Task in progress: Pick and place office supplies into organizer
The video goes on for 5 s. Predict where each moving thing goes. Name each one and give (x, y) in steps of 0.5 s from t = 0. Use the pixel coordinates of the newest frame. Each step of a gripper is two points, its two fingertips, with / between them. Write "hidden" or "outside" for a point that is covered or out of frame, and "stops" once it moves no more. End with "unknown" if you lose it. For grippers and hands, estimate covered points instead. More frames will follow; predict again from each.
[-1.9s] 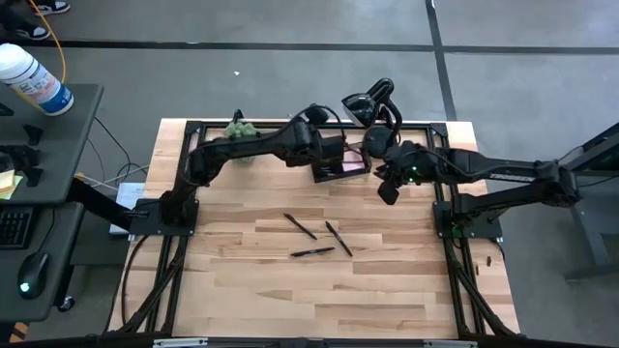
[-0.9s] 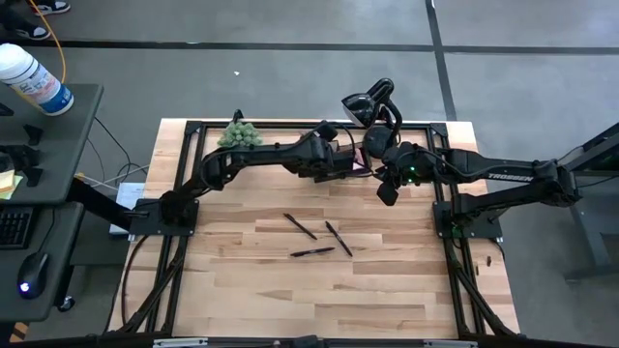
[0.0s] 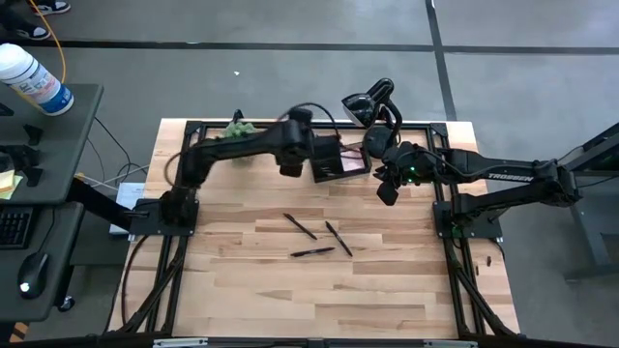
robot's left gripper: (296, 131)/(294, 140) (301, 173)/(301, 180) (291, 204)/(291, 204) (291, 214)/(291, 214) (285, 229)/(285, 229) (289, 238)/(289, 238) (289, 242)/(288, 242) (300, 242)/(300, 243) (302, 246)/(302, 247) (300, 253)/(300, 255) (300, 254)/(300, 256)
robot's right gripper: (372, 175)/(374, 172) (370, 182)/(371, 178) (369, 182)/(371, 179) (351, 207)/(352, 204) (336, 211)/(339, 209) (327, 218)/(329, 215) (338, 222)/(340, 219) (368, 213)/(370, 209) (375, 208)/(376, 204) (371, 205)/(372, 201) (368, 205)/(369, 201)

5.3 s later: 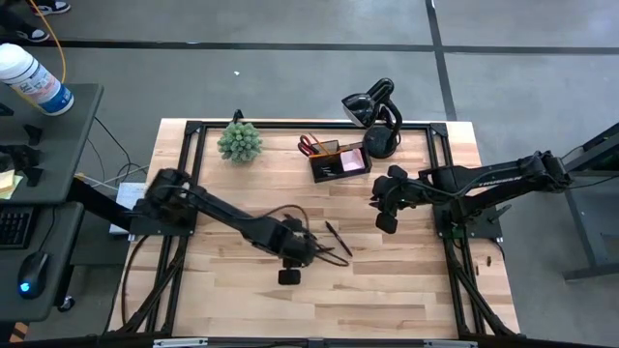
robot's left gripper: (302, 254)/(301, 259) (301, 253)/(300, 260) (300, 255)/(300, 260) (300, 253)/(300, 258) (298, 252)/(298, 258) (302, 252)/(302, 257) (302, 254)/(302, 257) (299, 254)/(299, 254) (305, 227)/(305, 227) (306, 230)/(306, 230) (299, 255)/(299, 255)

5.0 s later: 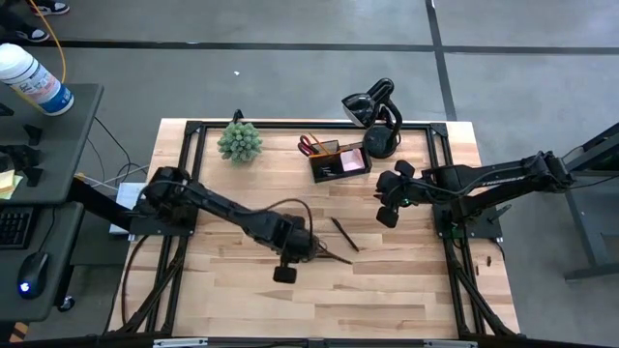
robot's left gripper: (299, 255)/(299, 255) (298, 259)/(298, 260) (298, 256)/(298, 256) (297, 251)/(297, 260) (299, 247)/(299, 258) (302, 251)/(302, 262) (298, 260)/(298, 266) (296, 260)/(296, 261) (299, 242)/(299, 243) stops
robot's right gripper: (374, 196)/(375, 192) (373, 197)/(374, 193) (371, 203)/(372, 199) (361, 219)/(360, 214) (363, 224)/(361, 220) (352, 228)/(351, 224) (352, 228)/(351, 224) stops

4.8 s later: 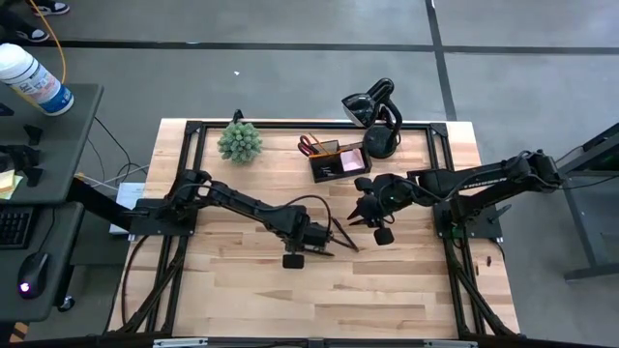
black pen: (312, 251) (312, 251) (311, 252) (311, 253) (311, 253) (311, 254) (311, 254) (309, 252) (307, 250) (306, 228) (311, 171)
robot's left gripper: (298, 239)/(298, 243) (299, 242)/(299, 245) (299, 245)/(299, 248) (298, 248)/(298, 251) (298, 250)/(297, 253) (300, 253)/(299, 256) (299, 255)/(299, 258) (298, 257)/(298, 257) (295, 254)/(295, 254) (292, 234)/(292, 234) (293, 181)/(293, 181)
robot's right gripper: (349, 225)/(347, 220) (349, 225)/(347, 220) (349, 225)/(347, 220) (349, 225)/(347, 220) (349, 225)/(347, 220) (349, 225)/(347, 220) (348, 225)/(347, 220) (348, 222)/(346, 218) (348, 217)/(347, 212) (364, 197)/(363, 192) (368, 196)/(368, 191)

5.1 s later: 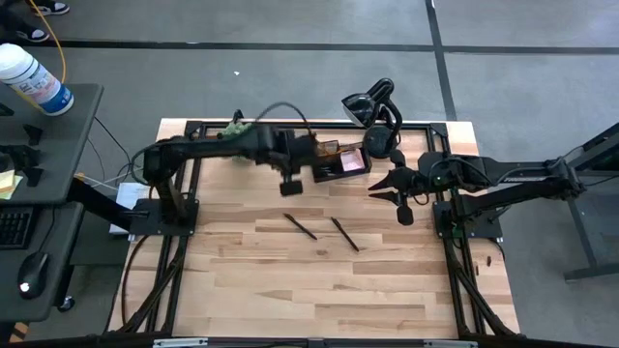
black pen: (312, 159) (317, 124) (337, 129) (337, 128) (335, 132) (333, 133) (332, 132) (332, 135) (332, 144) stops
robot's left gripper: (296, 168)/(296, 168) (301, 129)/(301, 129) (332, 132)/(332, 132) (334, 137)/(334, 137) (332, 141)/(332, 141) stops

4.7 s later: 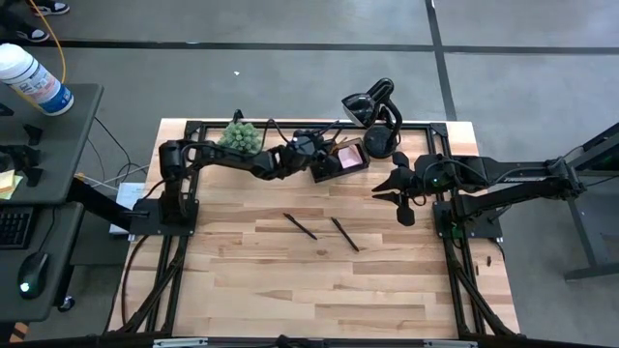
robot's left gripper: (333, 145)/(334, 146) (329, 142)/(330, 143) (330, 143)/(332, 144) (333, 136)/(333, 137) (322, 204)/(322, 205) (293, 227)/(293, 228) (288, 223)/(288, 223) (290, 211)/(290, 211) (293, 211)/(293, 211) (291, 215)/(291, 215) (290, 217)/(290, 217)
robot's right gripper: (372, 197)/(371, 192) (372, 197)/(371, 192) (372, 197)/(371, 192) (372, 197)/(371, 192) (370, 196)/(370, 191) (358, 207)/(357, 202) (354, 203)/(354, 198) (352, 196)/(353, 192) stops

